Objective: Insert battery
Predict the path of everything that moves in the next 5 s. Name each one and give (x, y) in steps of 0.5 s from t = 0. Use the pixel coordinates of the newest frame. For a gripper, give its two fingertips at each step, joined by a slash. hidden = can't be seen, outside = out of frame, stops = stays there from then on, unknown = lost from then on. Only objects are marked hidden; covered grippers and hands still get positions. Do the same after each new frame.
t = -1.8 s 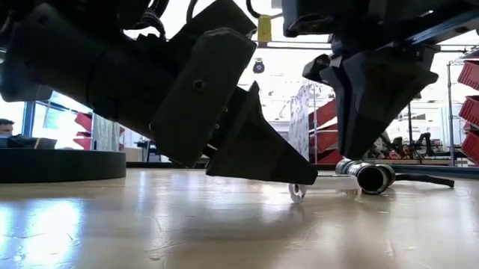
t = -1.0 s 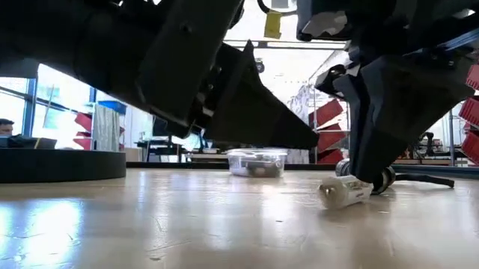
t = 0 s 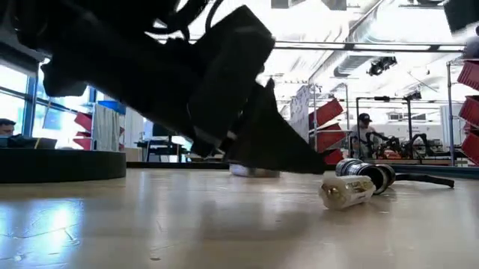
left gripper: (323, 170)/(319, 167) (326, 180)/(322, 177) (329, 191)/(324, 187) (331, 200)/(326, 196) (331, 200)/(326, 196) (331, 200)/(326, 196) (330, 198)/(325, 194) (331, 184)/(326, 182) (348, 166)/(343, 164) (339, 183)/(335, 179) (331, 200)/(326, 194)

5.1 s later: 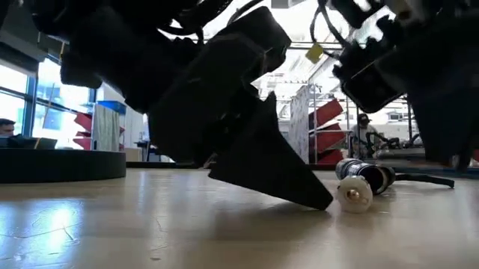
white cylindrical battery holder: (354, 194) (357, 194) (358, 194) (358, 192) (357, 192) (343, 190) (330, 189) (339, 190) (344, 190) (346, 191) (349, 191)
silver AAA battery: (415, 155) (424, 171) (412, 175) (404, 180) (388, 189) (372, 189) (370, 190) (370, 183) (372, 182) (375, 183) (378, 184)
left gripper: (329, 205)/(323, 199) (341, 205)/(333, 197) (346, 203)/(339, 195) (355, 189)/(347, 185) (353, 186)/(344, 183) (331, 190)/(324, 185) (304, 197)/(298, 191) (317, 198)/(309, 192) (323, 198)/(315, 192) (325, 198)/(317, 192) (328, 198)/(320, 192)
right gripper: (442, 162)/(462, 166) (452, 172)/(472, 175) (436, 179)/(453, 182) (424, 183)/(442, 184) (399, 195)/(417, 196) (383, 195)/(399, 196) (381, 195)/(397, 197) (385, 189)/(401, 190) (388, 188)/(405, 188) (390, 189)/(407, 189) (393, 189)/(410, 191)

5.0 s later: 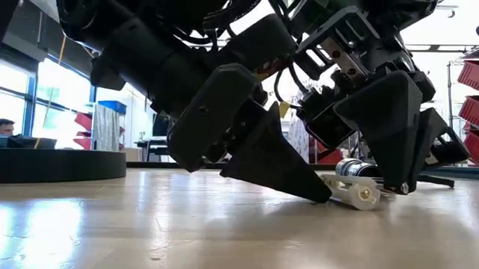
white cylindrical battery holder: (349, 191) (350, 190) (347, 190) (346, 190) (352, 192) (352, 190) (349, 187) (356, 190) (365, 194) (367, 194) (361, 194)
silver AAA battery: (378, 184) (369, 187) (362, 190) (361, 192) (367, 194) (370, 186) (370, 174) (378, 162) (387, 150) (393, 151) (411, 169)
left gripper: (328, 198)/(320, 192) (332, 194)/(324, 189) (330, 193)/(322, 189) (329, 196)/(322, 191) (332, 200)/(324, 193) (332, 202)/(324, 195) (330, 202)/(323, 195) (340, 191)/(333, 186) (351, 178)/(344, 175) (353, 170)/(347, 167) (344, 167)/(339, 164)
right gripper: (393, 189)/(410, 191) (383, 192)/(399, 194) (375, 196)/(390, 198) (372, 197)/(386, 199) (375, 197)/(387, 197) (382, 189)/(395, 190) (390, 179)/(404, 183) (397, 166)/(410, 169) (403, 152)/(416, 156) (407, 154)/(421, 156) (429, 176)/(443, 177)

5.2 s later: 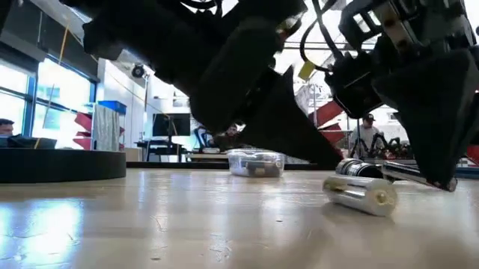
white cylindrical battery holder: (359, 194) (370, 194) (370, 194) (369, 194) (367, 194) (367, 194) (361, 194) (362, 194) (364, 194) (357, 193) (350, 192)
silver AAA battery: (418, 176) (417, 194) (416, 200) (418, 202) (419, 203) (418, 203) (416, 203) (411, 192) (405, 178) (387, 179) (368, 181)
left gripper: (341, 166)/(336, 163) (346, 172)/(340, 169) (344, 176)/(338, 172) (345, 174)/(339, 170) (349, 166)/(343, 164) (344, 140)/(338, 139) (344, 138)/(332, 142) (339, 165)/(328, 165) (331, 197)/(324, 192) (332, 199)/(326, 192) (332, 202)/(325, 194)
right gripper: (436, 183)/(450, 184) (431, 199)/(444, 200) (437, 210)/(450, 207) (445, 214)/(439, 204) (449, 216)/(431, 201) (449, 216)/(425, 201) (448, 216)/(429, 202) (440, 202)/(433, 194) (430, 184)/(437, 184) (406, 184)/(417, 185) (384, 184)/(396, 186)

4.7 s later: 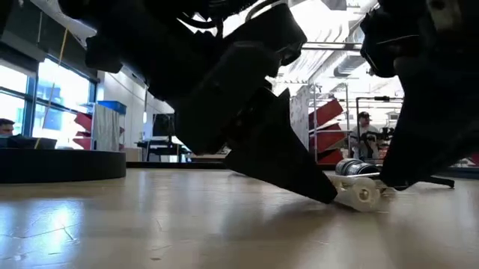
silver AAA battery: (374, 180) (364, 181) (359, 179) (354, 176) (357, 176) (363, 165) (371, 165) (364, 165) (355, 165) (352, 166) (359, 177)
left gripper: (333, 200)/(326, 193) (332, 203)/(325, 194) (339, 205)/(331, 195) (347, 207)/(338, 196) (349, 207)/(339, 196) (345, 204)/(337, 194) (343, 206)/(335, 193) (319, 197)/(316, 176) (321, 207)/(317, 176) (327, 212)/(321, 180) (329, 198)/(323, 172)
right gripper: (391, 185)/(402, 187) (379, 184)/(391, 186) (370, 182)/(387, 186) (361, 181)/(382, 185) (366, 179)/(387, 182) (383, 165)/(394, 167) (392, 167)/(403, 167) (381, 167)/(392, 166) (371, 166)/(381, 165) (369, 169)/(379, 168) (378, 180)/(387, 177)

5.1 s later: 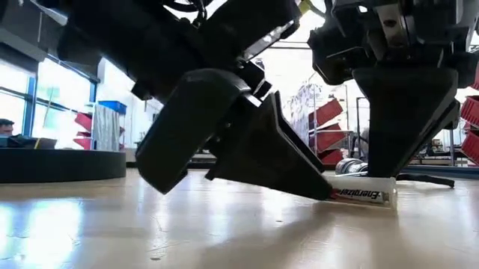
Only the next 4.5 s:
white cylindrical battery holder: (353, 191) (363, 192) (377, 193) (391, 194) (405, 195) (415, 198) (409, 198) (397, 198) (383, 195) (368, 193)
silver AAA battery: (361, 179) (364, 180) (367, 175) (371, 170) (384, 167) (436, 170) (435, 186) (421, 196) (407, 196) (393, 195)
left gripper: (329, 195)/(323, 170) (335, 199)/(329, 178) (340, 195)/(335, 179) (346, 192)/(340, 180) (354, 192)/(348, 183) (370, 208)/(364, 194) (369, 208)/(365, 194) (360, 204)/(356, 189) (342, 202)/(335, 183) (324, 199)/(315, 176)
right gripper: (379, 182)/(388, 179) (383, 183)/(392, 179) (387, 177)/(395, 174) (391, 172)/(398, 168) (405, 168)/(412, 165) (463, 173)/(467, 169) (463, 196)/(462, 189) (449, 212)/(446, 203) (435, 209)/(435, 201) (420, 207)/(425, 200)

